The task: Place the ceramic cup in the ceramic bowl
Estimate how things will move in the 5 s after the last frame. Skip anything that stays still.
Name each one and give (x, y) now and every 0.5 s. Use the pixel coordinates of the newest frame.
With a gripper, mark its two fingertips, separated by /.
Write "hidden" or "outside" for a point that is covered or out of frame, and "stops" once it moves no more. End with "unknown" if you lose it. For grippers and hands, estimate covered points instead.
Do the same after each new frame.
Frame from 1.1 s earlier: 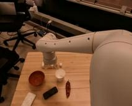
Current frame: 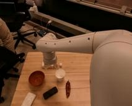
white ceramic cup: (60, 75) (60, 75) (60, 75) (60, 75) (60, 75) (60, 75) (60, 74) (58, 71) (51, 67) (45, 70) (38, 73)
robot's right gripper: (46, 70)/(59, 68) (46, 70)/(59, 68) (47, 70)/(59, 68) (54, 70)/(67, 70) (58, 72)/(71, 72) (59, 75)/(71, 75) (62, 78)/(68, 78) (64, 71)/(65, 71) (57, 67)/(58, 67) (47, 66)/(48, 65) (39, 69)/(40, 69)

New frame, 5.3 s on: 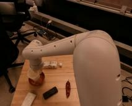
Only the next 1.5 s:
white ceramic cup: (34, 75) (35, 76) (35, 76) (36, 77)
robot's right gripper: (38, 73)/(40, 72) (34, 80)/(45, 73) (32, 81)/(45, 73) (33, 78)/(47, 70)

